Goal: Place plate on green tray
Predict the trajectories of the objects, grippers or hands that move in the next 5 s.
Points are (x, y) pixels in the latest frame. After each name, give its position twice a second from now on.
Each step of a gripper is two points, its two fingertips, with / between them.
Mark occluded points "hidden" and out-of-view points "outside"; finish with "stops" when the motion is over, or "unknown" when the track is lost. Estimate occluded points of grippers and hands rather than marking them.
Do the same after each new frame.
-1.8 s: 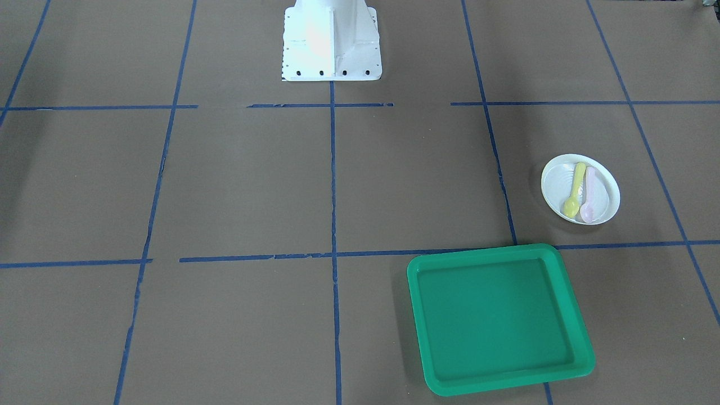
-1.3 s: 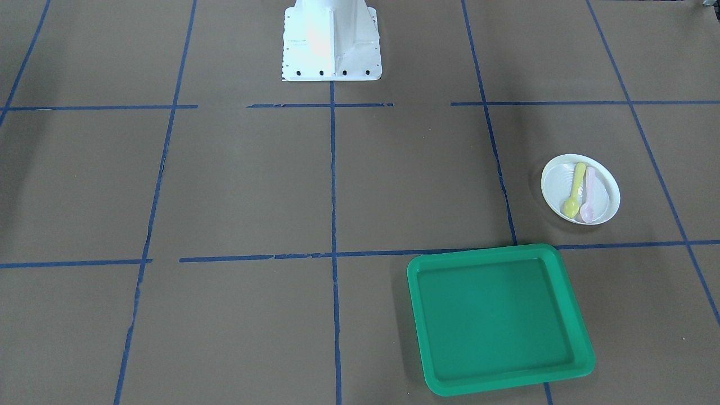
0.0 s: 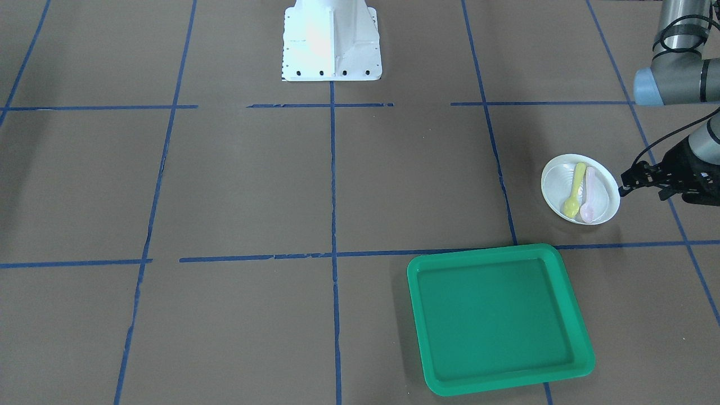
white plate: (581, 189) (581, 189) (581, 189) (581, 189) (579, 191) (576, 193) (568, 182) (573, 170) (566, 200) (552, 251) (535, 290)
yellow spoon: (575, 191) (575, 191) (575, 191) (575, 191) (572, 193) (568, 196) (559, 185) (564, 173) (558, 204) (544, 256) (528, 297)
pink spoon: (589, 196) (589, 196) (589, 196) (589, 196) (587, 197) (582, 199) (574, 187) (580, 176) (574, 204) (560, 251) (544, 288)
robot's left gripper: (660, 195)/(622, 192) (649, 201)/(613, 197) (644, 203)/(609, 199) (638, 204)/(608, 200) (630, 203)/(602, 198) (613, 200)/(607, 199) (601, 187)/(600, 186) (605, 175)/(604, 175) (612, 188)/(611, 188) (596, 234)/(595, 234) (561, 272)/(561, 272)

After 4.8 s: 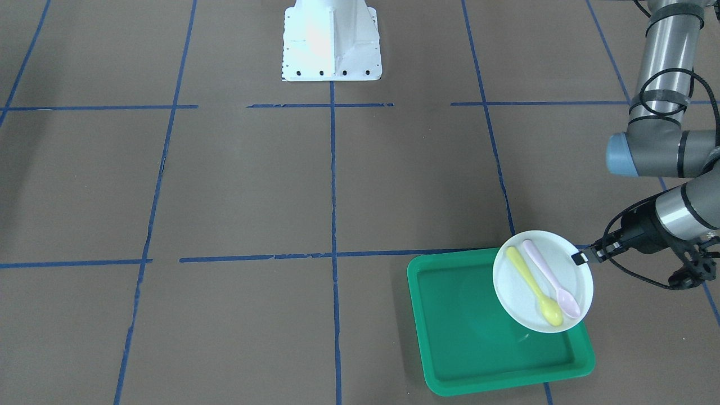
white plate: (543, 281) (523, 302) (507, 317) (501, 316) stops
yellow spoon: (536, 288) (516, 310) (501, 325) (494, 323) (487, 322) stops
pink spoon: (552, 280) (531, 300) (515, 314) (510, 314) stops
robot's left gripper: (576, 257)/(576, 257) (542, 285)/(542, 286) (528, 284)/(527, 285) (534, 275)/(523, 286) (548, 262)/(529, 280) (580, 234)/(551, 241) (650, 223)/(601, 219) outside/(676, 201) outside outside outside

